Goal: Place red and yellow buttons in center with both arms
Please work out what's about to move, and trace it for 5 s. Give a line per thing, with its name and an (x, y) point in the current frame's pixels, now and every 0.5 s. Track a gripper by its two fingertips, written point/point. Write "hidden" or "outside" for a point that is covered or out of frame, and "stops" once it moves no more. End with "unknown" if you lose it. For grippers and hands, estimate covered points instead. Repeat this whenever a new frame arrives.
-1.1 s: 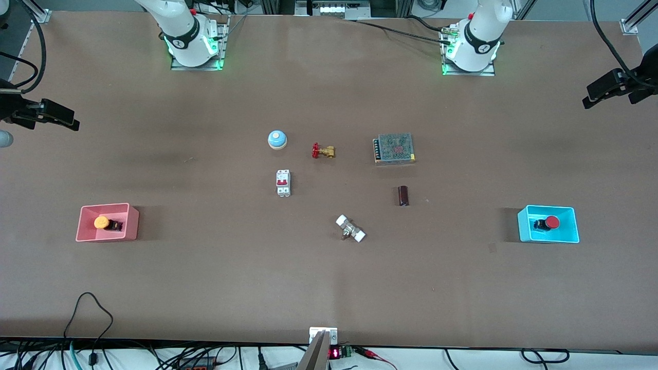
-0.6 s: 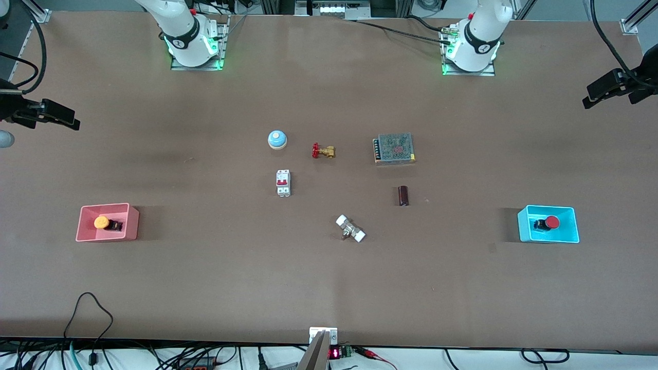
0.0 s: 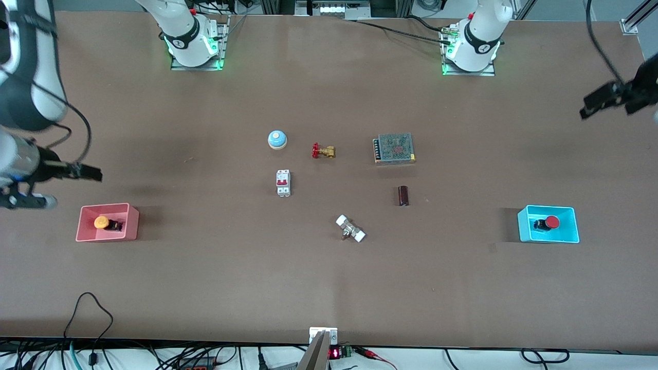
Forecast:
yellow push button: (107, 223) (107, 223) (107, 223) (107, 223) (107, 223) (107, 223) (107, 223) (102, 223) (92, 215) (83, 207) (141, 202)
red push button: (547, 223) (547, 223) (547, 223) (547, 223) (547, 223) (547, 223) (565, 227) (509, 222) (475, 213) (442, 203) (433, 200)
robot's left gripper: (583, 116)/(625, 111) (561, 199)/(597, 197) (547, 223)/(578, 223) (542, 224)/(570, 226) (538, 224)/(562, 226) (541, 225)/(551, 226) (560, 228)/(572, 230) (503, 223)/(515, 223) (447, 209)/(458, 208) (435, 205)/(445, 203) (432, 204)/(442, 201)
robot's right gripper: (63, 175)/(98, 178) (81, 204)/(113, 207) (89, 221)/(119, 222) (86, 224)/(116, 224) (88, 224)/(117, 224) (90, 226)/(118, 225) (93, 227)/(116, 226) (97, 227)/(113, 227) (98, 228)/(111, 227) (77, 215)/(91, 214) (136, 209)/(150, 207)

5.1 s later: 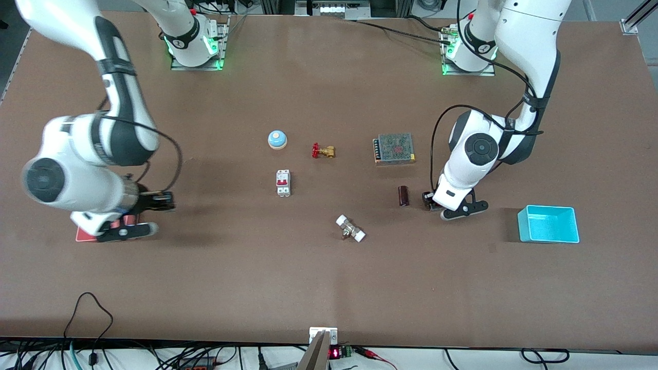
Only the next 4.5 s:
yellow push button: (157, 201) (208, 199) (223, 196) (237, 192) (236, 192) stops
robot's left gripper: (432, 204)/(442, 201) (425, 201)/(435, 199) (422, 201)/(438, 198) (423, 207)/(450, 201) (463, 208)/(493, 203) (525, 191)/(560, 190) (557, 162)/(595, 161) (577, 124)/(618, 123) (584, 106)/(627, 104) (592, 100)/(635, 97)
robot's right gripper: (156, 207)/(170, 205) (199, 203)/(212, 202) (217, 198)/(229, 199) (227, 195)/(239, 195) (220, 196)/(243, 196) (205, 196)/(235, 197) (173, 177)/(206, 179) (98, 174)/(132, 180) (34, 150)/(73, 154) (33, 142)/(73, 145)

